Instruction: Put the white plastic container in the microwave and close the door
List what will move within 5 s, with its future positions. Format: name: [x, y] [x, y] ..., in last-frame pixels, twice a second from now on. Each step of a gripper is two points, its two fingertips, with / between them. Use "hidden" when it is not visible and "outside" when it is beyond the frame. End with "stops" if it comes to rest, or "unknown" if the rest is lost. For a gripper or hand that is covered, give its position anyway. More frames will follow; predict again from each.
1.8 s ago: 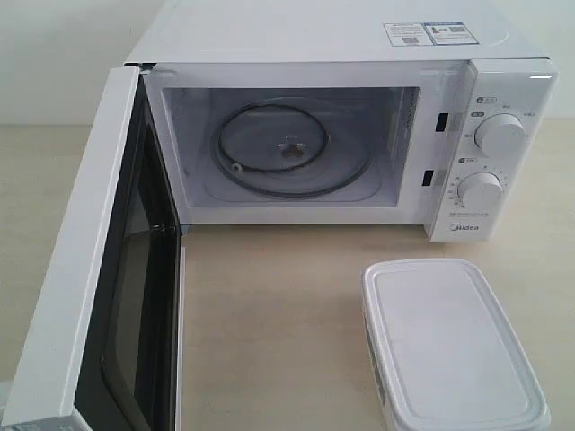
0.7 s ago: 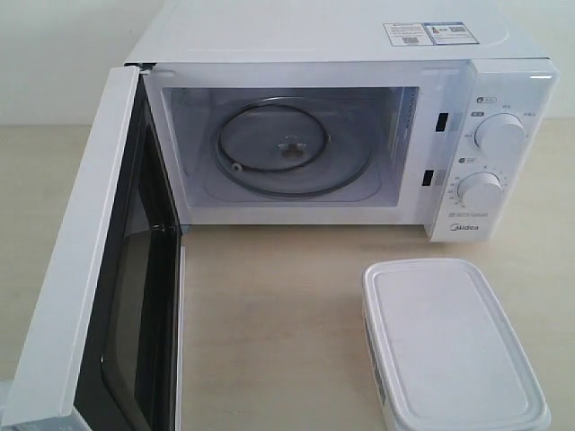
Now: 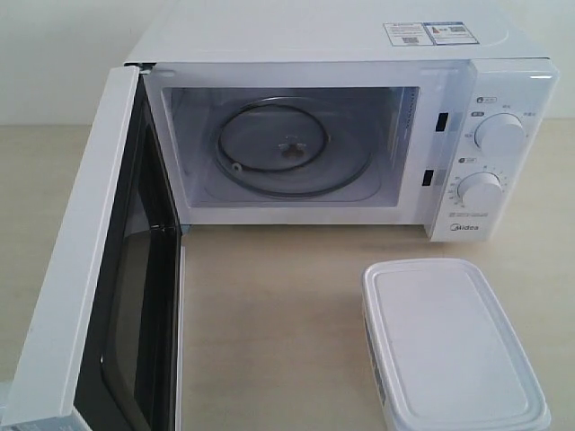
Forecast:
white plastic container: [452, 351] [452, 351] [452, 351] [452, 351] [452, 351] [452, 351] [452, 351] [452, 351] [444, 348] [429, 338] [396, 311]
robot's right gripper: outside [548, 116]/[548, 116] [497, 133]/[497, 133] [531, 283]/[531, 283] [525, 293]/[525, 293] [505, 295]/[528, 323] [483, 321]/[515, 342] [489, 327]/[512, 342] [496, 334]/[506, 340] [484, 326]/[491, 331] [474, 303]/[479, 308]

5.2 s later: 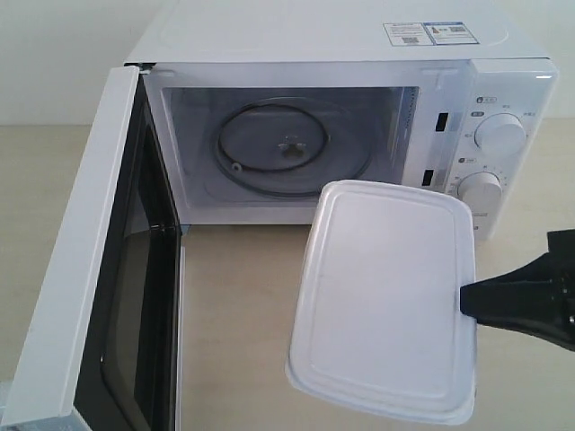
white plastic container: [385, 302] [368, 327] [393, 297] [408, 287] [385, 274] [337, 255] [326, 231] [308, 188] [298, 156] [285, 149] [289, 142]
robot's right gripper: [465, 298]/[469, 302] [463, 343]/[467, 346] [472, 329]/[476, 334] [497, 323]/[502, 330] [470, 296]/[475, 304] [378, 289]/[384, 297] [370, 271]/[373, 279] [316, 220]/[318, 228] [316, 168]/[317, 176] [287, 173]/[289, 180] [304, 153]/[306, 160]

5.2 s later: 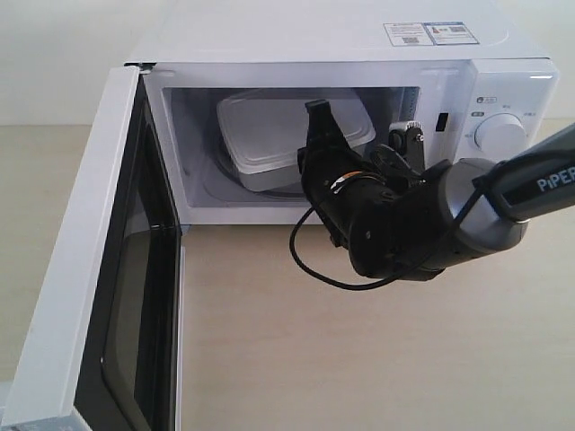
robot's right gripper: [305, 151]/[307, 161] [296, 141]/[303, 165] [273, 197]/[296, 203] [289, 160]/[289, 160] [292, 162]/[292, 162] [281, 145]/[282, 145] [277, 156]/[277, 156] [323, 184]/[324, 184] [270, 248]/[270, 248] [290, 237]/[291, 237] [289, 239]/[290, 239]

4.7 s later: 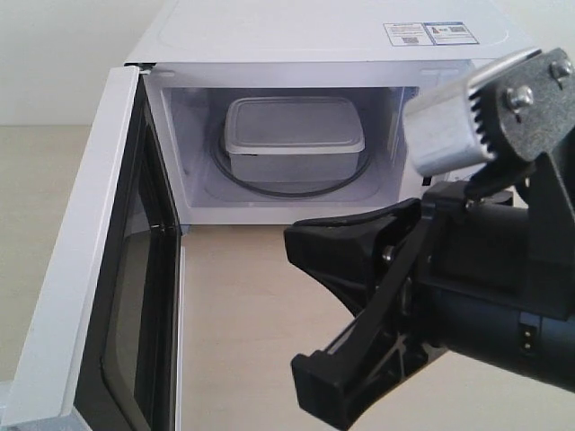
robot's left gripper: outside outside outside outside outside [9, 111]/[9, 112] [11, 122]/[10, 123] outside outside outside outside
robot's right gripper: [292, 236]/[292, 235] [290, 240]/[290, 240] [300, 230]/[301, 230] [321, 211]/[322, 211] [324, 213]/[324, 213] [324, 213]/[324, 212] [324, 213]/[324, 212] [326, 211]/[326, 211] stops

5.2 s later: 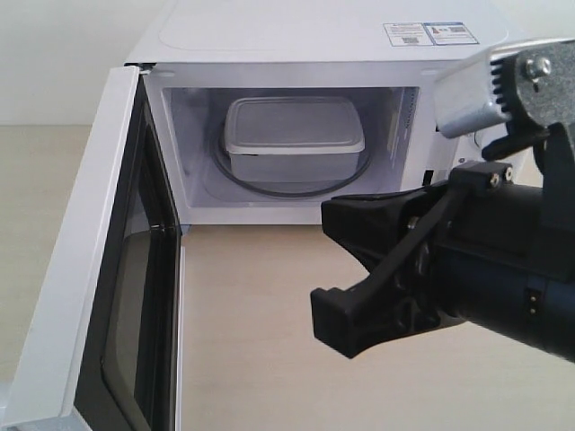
white microwave door with dark window: [110, 274] [110, 274] [123, 277] [200, 253] [277, 229] [299, 199] [300, 184] [300, 182] [300, 182] [298, 174] [295, 161]
robot's left gripper: outside outside [74, 261]/[76, 262] [165, 196]/[167, 196] [249, 147]/[252, 147] [247, 116]/[250, 116] [230, 62]/[232, 62] outside [181, 2]/[183, 2] stops
robot's right gripper: [328, 210]/[328, 210] [328, 210]/[328, 209] [328, 210]/[328, 209] outside outside [494, 108]/[494, 108] [438, 160]/[438, 160] [380, 140]/[380, 140] [341, 124]/[341, 124] [360, 109]/[360, 109] [377, 87]/[378, 87]

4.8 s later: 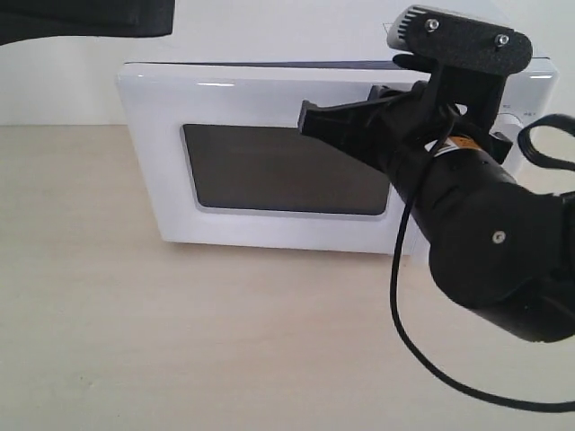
robot's left gripper: [181, 2]/[183, 2] [181, 2]/[183, 2] [181, 2]/[183, 2] [181, 16]/[182, 17] [65, 88]/[61, 91] outside outside outside outside outside outside
robot's right gripper: [375, 94]/[375, 94] [378, 85]/[378, 85] [358, 91]/[358, 91] [339, 80]/[339, 80] [334, 42]/[334, 42] stops

